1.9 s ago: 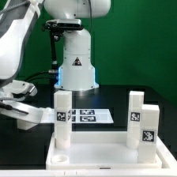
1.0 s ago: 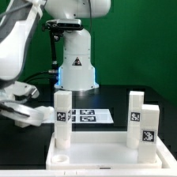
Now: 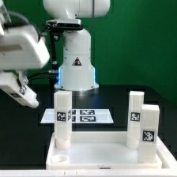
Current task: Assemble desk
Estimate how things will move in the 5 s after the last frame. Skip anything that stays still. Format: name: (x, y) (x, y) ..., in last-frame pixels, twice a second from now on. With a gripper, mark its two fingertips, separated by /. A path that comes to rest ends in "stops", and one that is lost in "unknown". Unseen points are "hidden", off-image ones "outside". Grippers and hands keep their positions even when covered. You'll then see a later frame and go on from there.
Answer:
white square desk leg: (17, 90) (15, 85) (30, 86) (53, 94) (64, 111) (62, 119) (61, 123) (59, 126) (59, 128) (58, 131) (59, 131)
gripper: (9, 84)/(20, 84) (1, 75)/(14, 75) (39, 75)/(54, 74) (46, 80)/(61, 80) (57, 100)/(72, 100) (57, 106)/(72, 107) (53, 109)/(67, 110) (54, 112)/(69, 113) (53, 117)/(67, 119) (51, 118)/(68, 120) (43, 116)/(77, 120)

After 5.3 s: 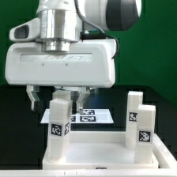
white square desk leg: (60, 131) (62, 132) (64, 132) (66, 133) (66, 133) (66, 133) (66, 134) (62, 134) (61, 134) (64, 134) (65, 134)
white desk top with legs: (101, 147) (103, 146) (104, 146) (106, 146) (106, 146) (106, 146) (106, 146) (107, 147) stops
gripper: (40, 111)/(73, 113) (42, 110)/(75, 111) (51, 110)/(63, 112) (59, 110)/(59, 114) (55, 109)/(71, 115) (50, 112)/(84, 113) (54, 114)/(81, 113) (52, 114)/(61, 117) (54, 114)/(60, 117) (44, 115)/(77, 116) (46, 116)/(85, 113)

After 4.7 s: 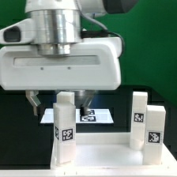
gripper: (43, 115)/(79, 116) (51, 116)/(80, 114) (57, 115)/(70, 117) (56, 114)/(66, 117) (58, 114)/(58, 118) (57, 112)/(84, 118) (50, 114)/(87, 115) (59, 114)/(75, 115) (62, 114)/(69, 117) (65, 113)/(64, 117) (68, 114)/(62, 120)

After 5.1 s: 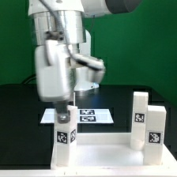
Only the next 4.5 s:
gripper: (67, 112)/(66, 120) (59, 113)/(77, 119) (59, 117)/(75, 120) (65, 116)/(65, 120) (68, 116)/(62, 121) (70, 116)/(63, 120) (67, 115)/(73, 123) (57, 117)/(79, 123) (65, 118)/(69, 122) (69, 119)/(63, 123)

